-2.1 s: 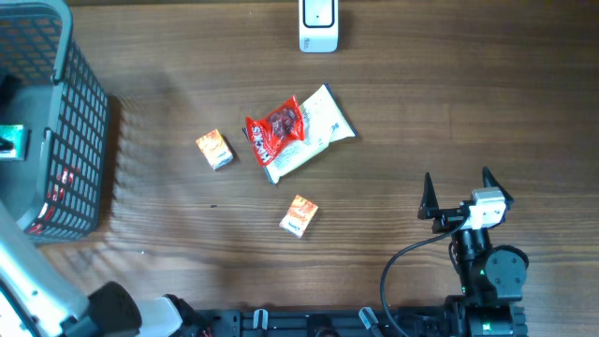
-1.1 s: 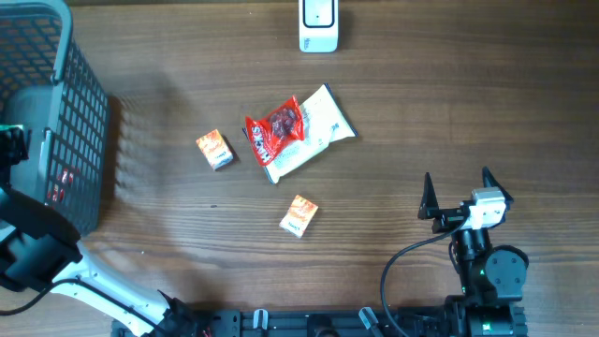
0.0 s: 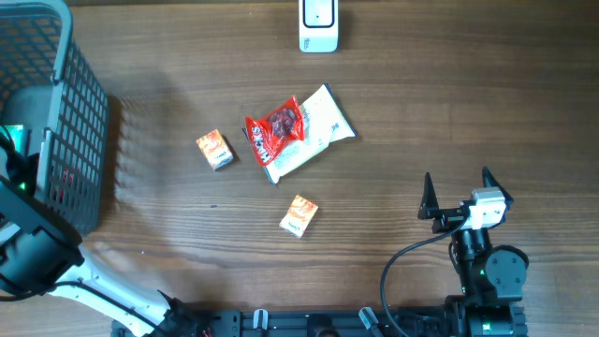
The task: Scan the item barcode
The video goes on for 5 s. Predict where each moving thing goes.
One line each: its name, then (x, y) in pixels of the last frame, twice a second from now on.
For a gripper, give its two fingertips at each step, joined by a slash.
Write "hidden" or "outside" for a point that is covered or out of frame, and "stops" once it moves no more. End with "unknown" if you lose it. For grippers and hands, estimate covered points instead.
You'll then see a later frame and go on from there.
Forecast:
red stick sachet: (53, 199) (62, 194) (45, 171) (45, 135) (203, 140) (240, 181) (251, 195) stops
robot's left gripper: (61, 213)/(52, 185) (57, 202)/(57, 202) (19, 185)/(19, 184) (21, 133)/(21, 133) (199, 132)/(199, 132) (207, 167)/(237, 150) (178, 107)/(224, 82) (8, 58)/(56, 15) outside outside/(30, 105) (3, 130)/(36, 104)

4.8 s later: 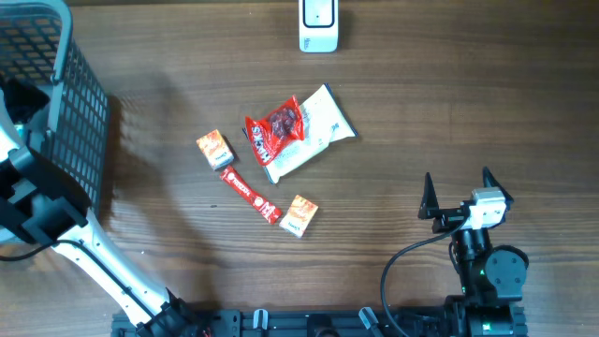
teal tissue pack: (10, 142) hidden hidden hidden hidden hidden hidden hidden (120, 56) (230, 161) (273, 214)
robot's left gripper: (5, 135)/(39, 108) (7, 134)/(39, 111) outside/(32, 120) (1, 151)/(37, 135) (7, 155)/(27, 147) (20, 154)/(20, 154) outside (15, 51)/(15, 51) (159, 90)/(159, 90) (218, 156)/(234, 149) (206, 143)/(245, 128)

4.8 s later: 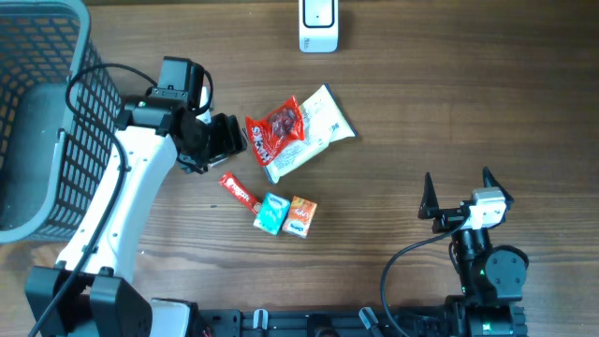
grey plastic basket: (56, 120) (56, 120) (56, 120) (56, 120) (56, 120) (55, 121) (51, 121) (49, 120) (44, 120) stops
robot's left gripper: (212, 157)/(244, 144) (185, 130)/(227, 116) (149, 151)/(181, 143) (120, 150)/(150, 143) (85, 161)/(117, 148) (79, 166)/(113, 147) (92, 152)/(122, 133) (88, 113)/(112, 97) (72, 110)/(93, 93) (76, 89)/(95, 72) (71, 78)/(90, 61)

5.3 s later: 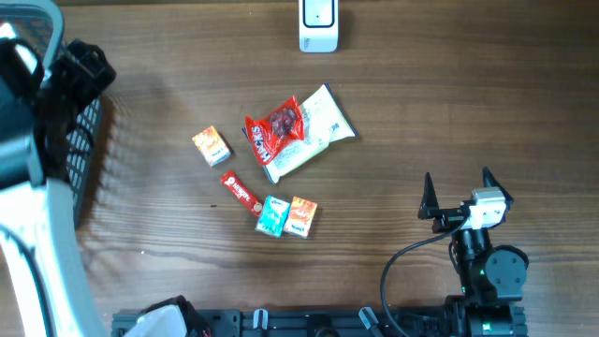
robot's left gripper: (57, 91)/(98, 54) (89, 209)/(132, 167) (98, 233)/(142, 189) stops
robot's right gripper: (429, 174)/(483, 168) (429, 174)/(483, 169) (429, 174)/(483, 169) (429, 174)/(483, 168) (415, 183)/(428, 173) (428, 178)/(407, 185) (402, 165)/(418, 185) (328, 214)/(364, 227) (313, 205)/(350, 222) (313, 202)/(344, 221) (302, 213)/(329, 227)

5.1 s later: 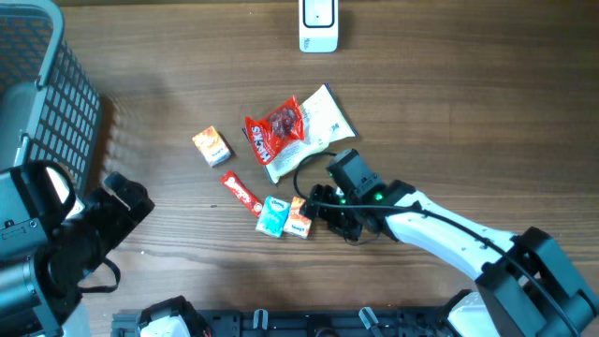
orange tissue pack: (300, 217) (301, 218) (305, 221) (308, 225) (305, 224) (305, 200) (308, 162) (311, 124) (316, 108) (321, 99) (325, 93)
robot's right gripper: (300, 211)/(327, 226) (295, 212)/(312, 224) (299, 214)/(318, 229) (309, 221)/(326, 234) (310, 228)/(312, 229) (317, 180)/(318, 181) (314, 152)/(314, 151) (316, 124)/(316, 123) (333, 98)/(333, 98) stops

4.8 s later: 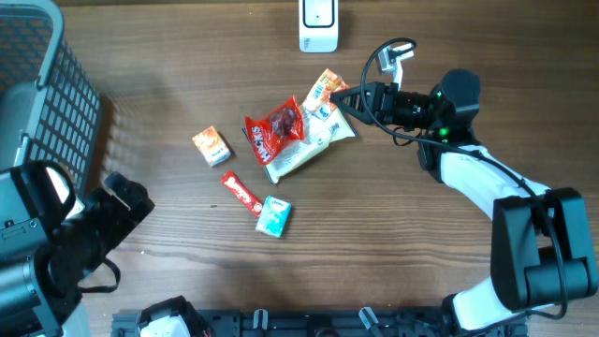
orange tissue pack: (325, 93) (325, 93) (339, 70) (347, 57) hidden hidden hidden (499, 40) hidden hidden hidden
robot's right gripper: (333, 98)/(333, 98) (333, 99)/(333, 99) (337, 73)/(337, 74) (370, 26)/(372, 26) outside (321, 17)/(322, 16) (332, 1)/outside (470, 18)/(471, 16) (539, 83)/(545, 81) (520, 86)/(564, 75) (476, 29)/(524, 32)

